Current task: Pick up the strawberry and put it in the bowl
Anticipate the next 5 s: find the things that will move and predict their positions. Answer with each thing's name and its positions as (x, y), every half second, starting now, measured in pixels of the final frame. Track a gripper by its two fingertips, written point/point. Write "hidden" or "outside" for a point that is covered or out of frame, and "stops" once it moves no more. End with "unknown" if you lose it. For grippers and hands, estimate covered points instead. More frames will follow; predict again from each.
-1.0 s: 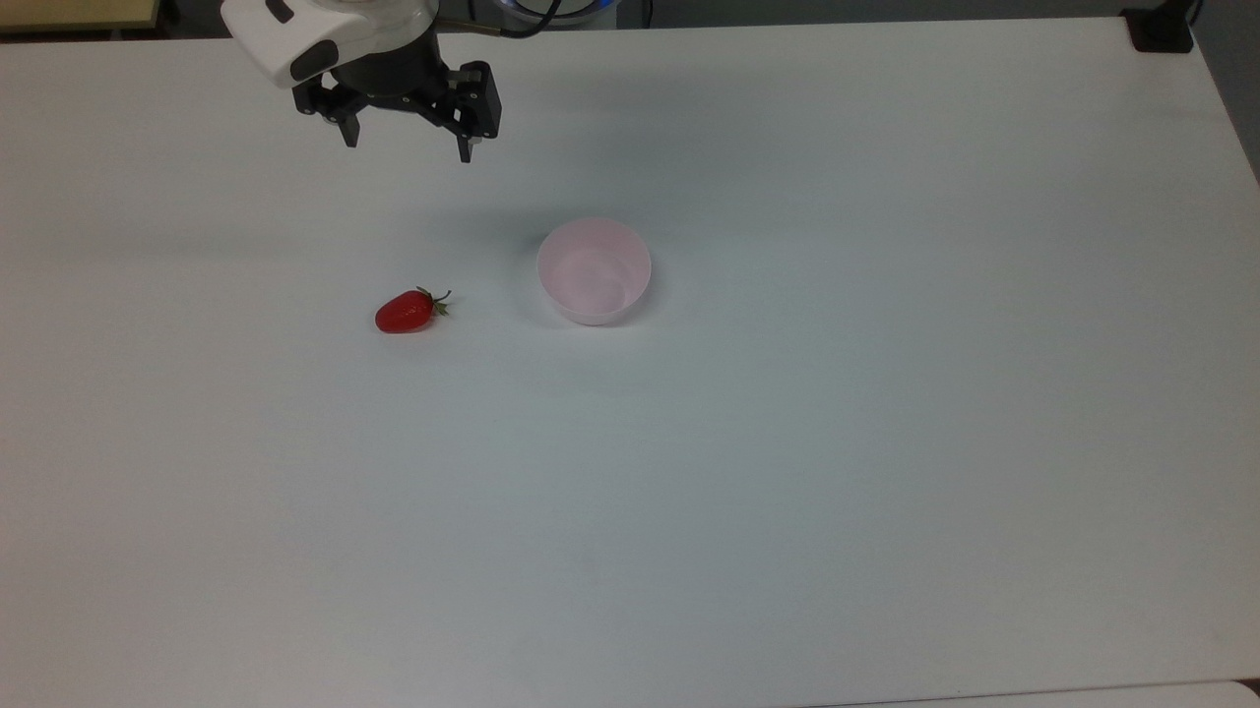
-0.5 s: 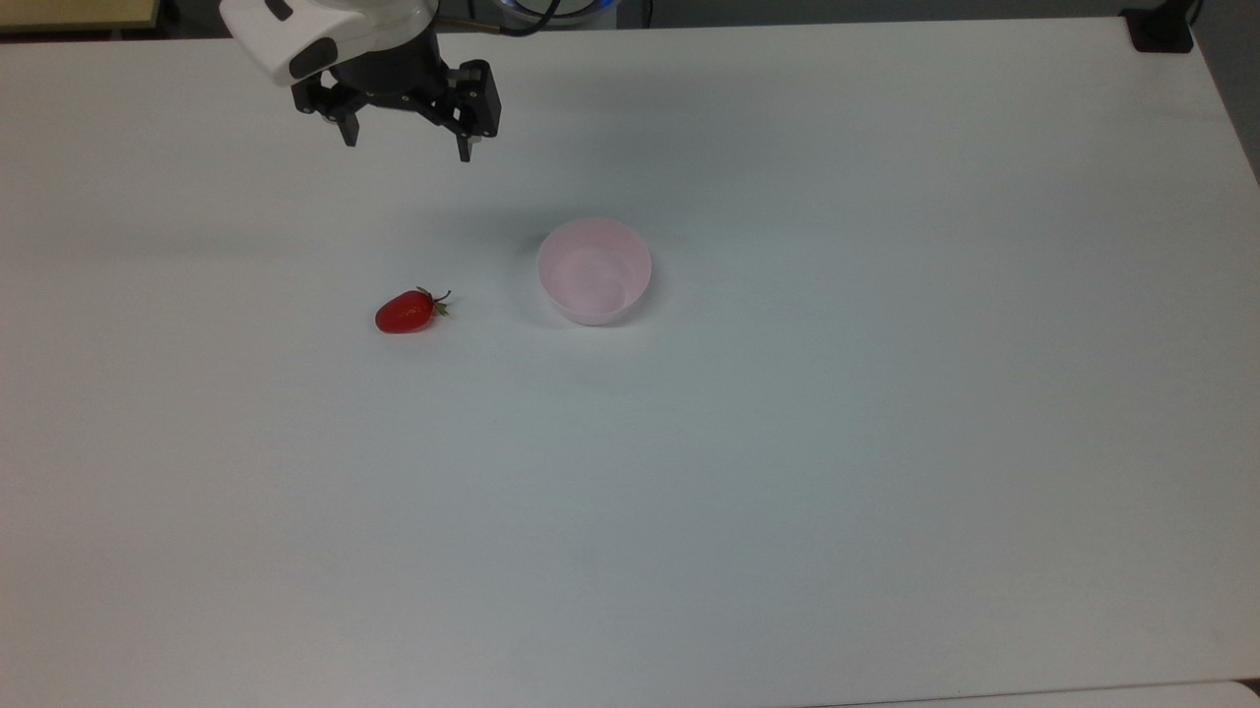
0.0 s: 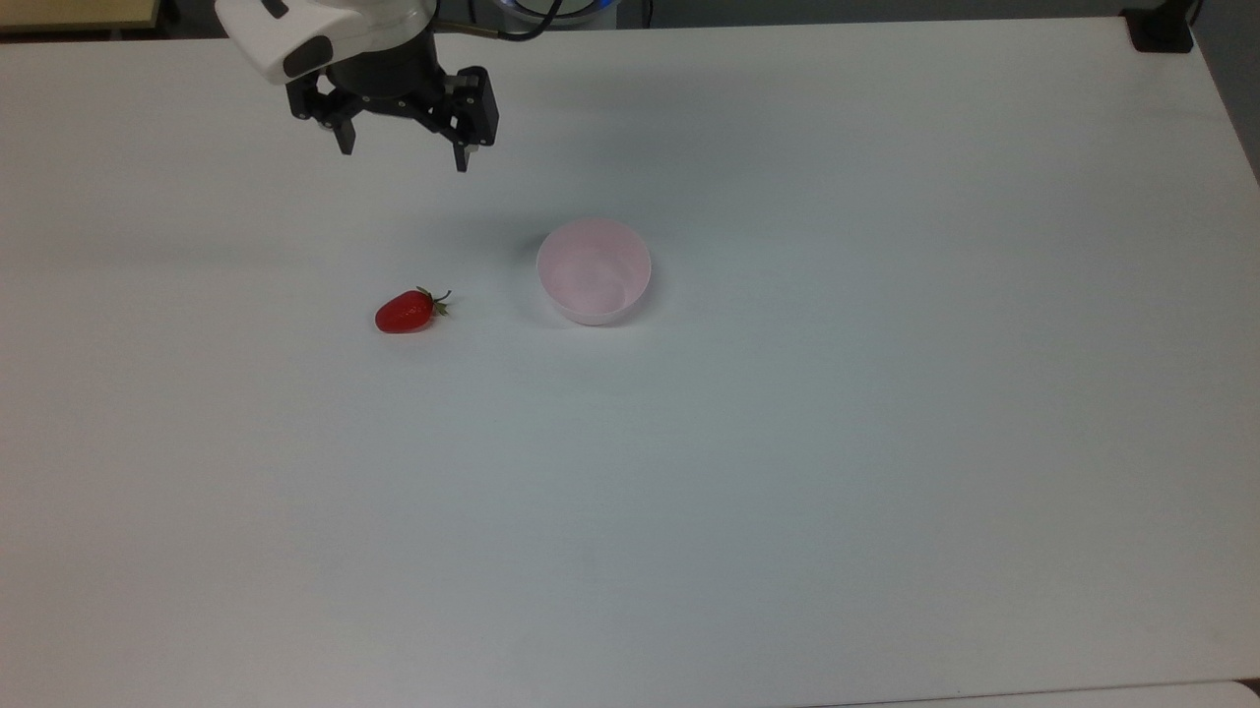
gripper: (356, 148)/(457, 159) (298, 170)/(396, 190) (307, 233)/(376, 279) (326, 246)/(375, 302) (348, 259)/(394, 315) (392, 293)/(438, 346) (403, 318)/(431, 350) (401, 319)/(427, 348) (395, 297)/(423, 327) (400, 299)/(434, 331) (407, 308)/(431, 328)

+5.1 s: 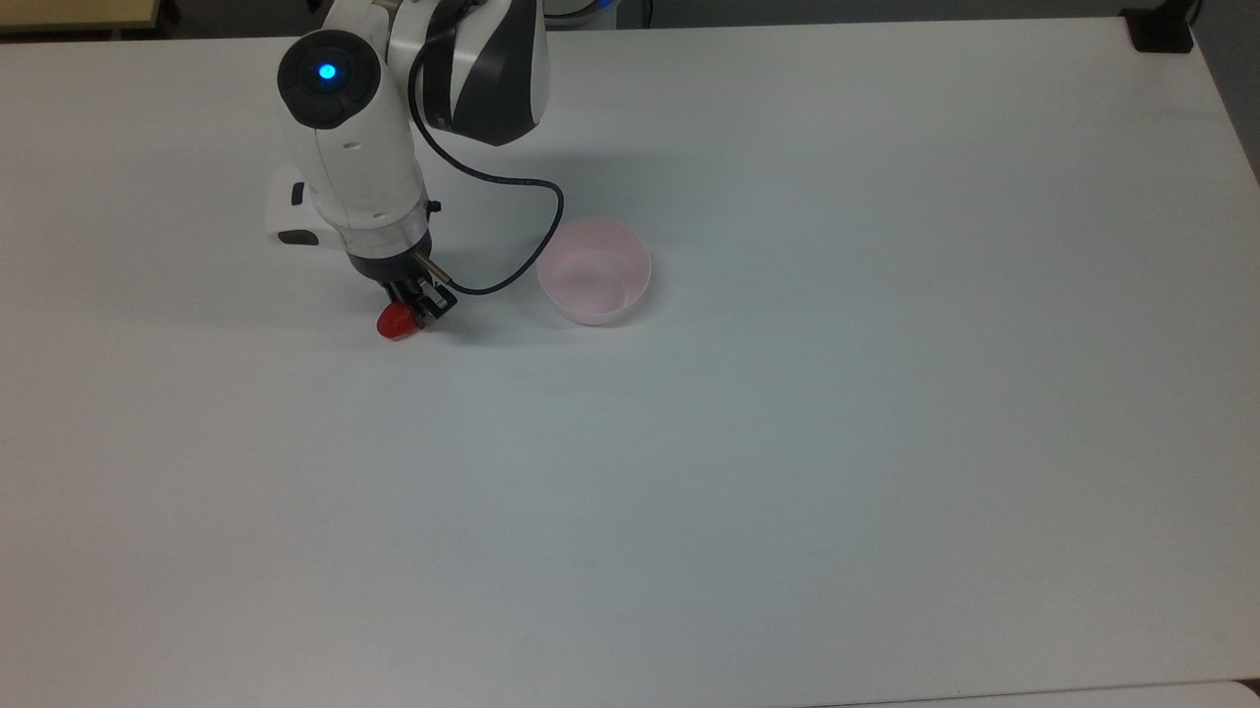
red strawberry: (404, 317) (406, 319) (406, 319) (406, 319) (405, 318) (403, 317) (402, 316) (401, 315) (399, 313) (419, 304) (527, 282)
gripper: (408, 308)/(431, 328) (404, 305)/(434, 330) (401, 298)/(440, 329) (406, 303)/(437, 328) (406, 304)/(436, 328) (401, 306)/(430, 329) (401, 305)/(431, 328) (401, 304)/(433, 327) (403, 307)/(432, 328) (407, 295)/(436, 317) (518, 264)/(553, 281)

